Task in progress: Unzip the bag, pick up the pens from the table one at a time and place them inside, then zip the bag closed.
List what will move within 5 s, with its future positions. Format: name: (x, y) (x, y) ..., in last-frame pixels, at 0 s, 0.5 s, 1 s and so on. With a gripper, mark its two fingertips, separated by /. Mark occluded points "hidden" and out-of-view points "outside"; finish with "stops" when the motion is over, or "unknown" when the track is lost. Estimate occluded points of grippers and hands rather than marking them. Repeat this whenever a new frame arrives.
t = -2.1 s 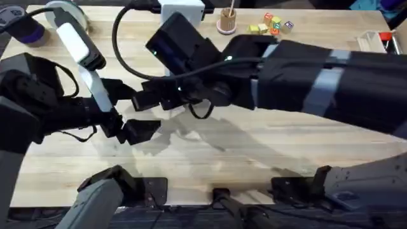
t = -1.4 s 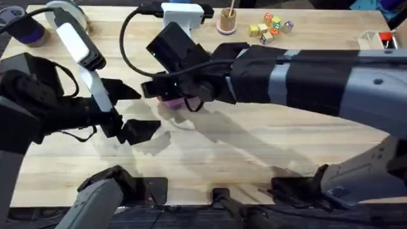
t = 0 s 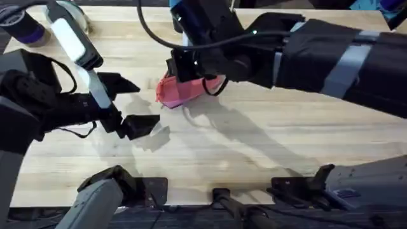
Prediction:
robot's left gripper: (140, 90)/(158, 114) (140, 84)/(158, 108) (140, 84)/(158, 108) (138, 86)/(156, 110) (135, 94)/(154, 117) (135, 94)/(154, 117) (135, 94)/(154, 117) (135, 94)/(154, 117) (135, 94)/(154, 117) (135, 94)/(154, 117) (132, 86)/(151, 110)
robot's right gripper: (177, 67)/(177, 67) (178, 67)/(178, 67) (172, 78)/(181, 75) (153, 96)/(184, 85) (153, 99)/(185, 89) (148, 95)/(180, 88) (144, 94)/(171, 88) (160, 88)/(165, 88) (163, 88)/(163, 88) (165, 75)/(165, 75) (164, 73)/(164, 73)

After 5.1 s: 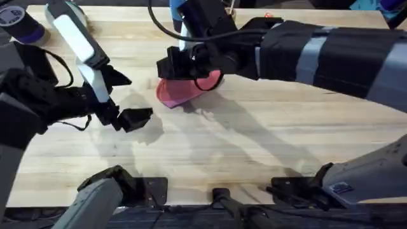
robot's left gripper: (132, 83)/(151, 107) (144, 75)/(159, 96) (162, 70)/(173, 94) (167, 82)/(168, 82) (167, 82)/(167, 82) (168, 82)/(168, 82) (169, 82)/(169, 82) (169, 82)/(169, 82) (169, 82)/(169, 82) (169, 82)/(169, 82) (163, 70)/(174, 93)
robot's right gripper: (163, 73)/(163, 73) (163, 73)/(163, 73) (163, 72)/(163, 72) (163, 72)/(163, 72) (176, 63)/(176, 63) (210, 48)/(210, 48) (230, 53)/(230, 53) (238, 64)/(238, 64) (245, 43)/(249, 44) (239, 38)/(265, 35) (239, 37)/(266, 34)

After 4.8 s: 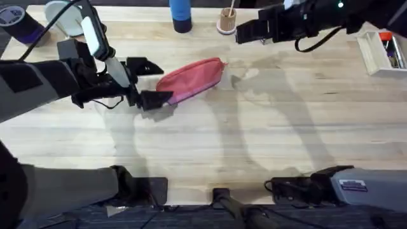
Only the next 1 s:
robot's left gripper: (164, 73)/(172, 90) (162, 70)/(174, 92) (143, 50)/(163, 66)
robot's right gripper: (239, 37)/(266, 34) (239, 41)/(265, 35) (246, 47)/(273, 36)

